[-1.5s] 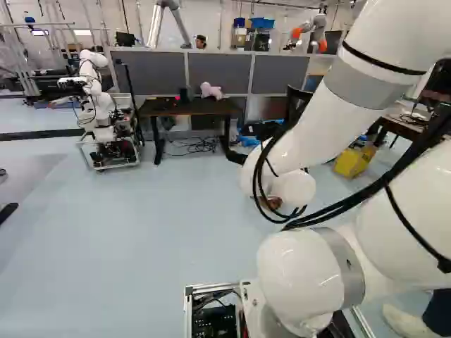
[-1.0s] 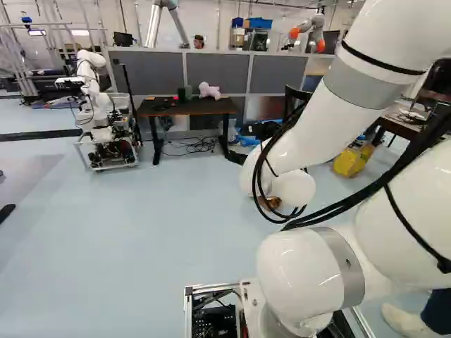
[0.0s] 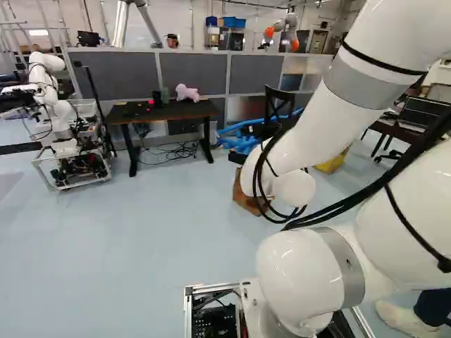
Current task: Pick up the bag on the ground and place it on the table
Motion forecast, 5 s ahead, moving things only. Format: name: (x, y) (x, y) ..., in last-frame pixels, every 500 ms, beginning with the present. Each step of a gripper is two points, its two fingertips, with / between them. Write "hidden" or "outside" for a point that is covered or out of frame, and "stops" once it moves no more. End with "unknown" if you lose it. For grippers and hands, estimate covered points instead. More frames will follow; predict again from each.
brown paper bag: (252, 195) (248, 205) (243, 215) (239, 225) (239, 233) (239, 240) stops
robot's right gripper: (233, 152)/(264, 151) (233, 152)/(264, 151) (233, 152)/(264, 151) (233, 152)/(264, 151) (233, 152)/(264, 151) (233, 152)/(264, 151) (233, 151)/(263, 150) (231, 159)/(259, 157) (229, 170)/(256, 168) (228, 183)/(254, 181) (229, 194)/(254, 191)

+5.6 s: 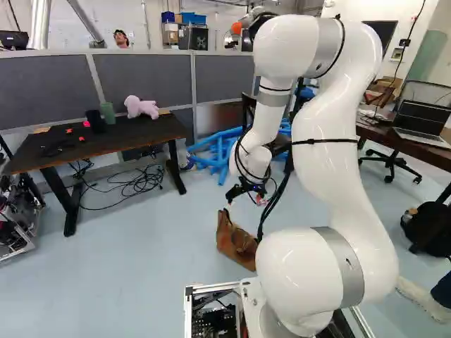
robot's right gripper: (231, 205)/(256, 201) (230, 209)/(253, 203) (229, 214)/(251, 206) (230, 221)/(247, 208) (232, 227)/(244, 211) (232, 232)/(243, 215) (231, 236)/(242, 219) (230, 239)/(241, 222) (229, 242)/(240, 226) (229, 246)/(240, 229) (231, 243)/(237, 234)

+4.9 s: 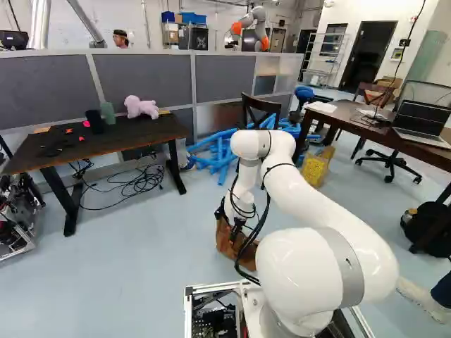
brown paper bag: (238, 244) (237, 245) (236, 245) (236, 244) (237, 242) (238, 240) (238, 239) (238, 237) (239, 234) (240, 232) (241, 229)
robot's right gripper: (231, 244)/(237, 233) (234, 239)/(234, 239) (234, 238)/(234, 237) (235, 235)/(235, 234) (236, 232)/(237, 231) (238, 228)/(238, 228) (238, 227)/(238, 227) (237, 226)/(237, 226) (238, 225)/(238, 224) (239, 221)/(239, 220) (239, 217)/(240, 216)

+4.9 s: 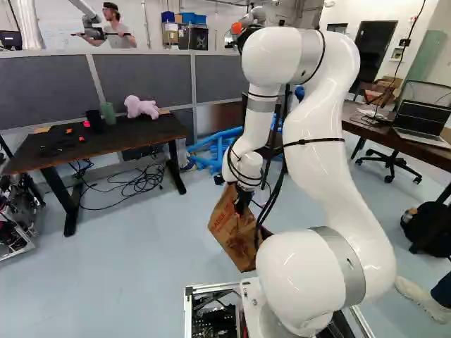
brown paper bag: (240, 230) (242, 227) (245, 225) (248, 223) (252, 220) (255, 214) (259, 208) (260, 200) (261, 194) (262, 186) (263, 179)
robot's right gripper: (239, 217)/(240, 217) (240, 213)/(241, 213) (242, 212)/(243, 211) (245, 210)/(246, 210) (249, 207)/(250, 207) (252, 201)/(253, 200) (253, 191)/(254, 191) (253, 184)/(254, 183) (254, 177)/(255, 176) (254, 171)/(255, 170) (254, 164)/(255, 164)

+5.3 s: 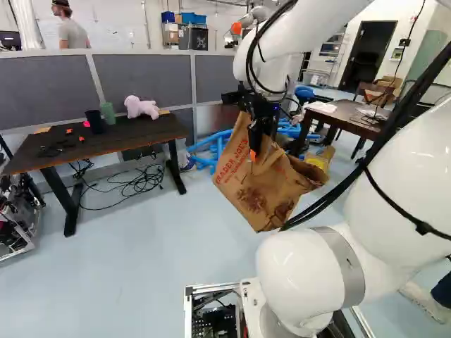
brown paper bag: (264, 175) (264, 167) (264, 158) (265, 150) (266, 143) stops
robot's right gripper: (254, 161)/(255, 160) (252, 153)/(253, 152) (251, 143)/(252, 143) (252, 135)/(253, 134) (252, 127)/(254, 126) stops

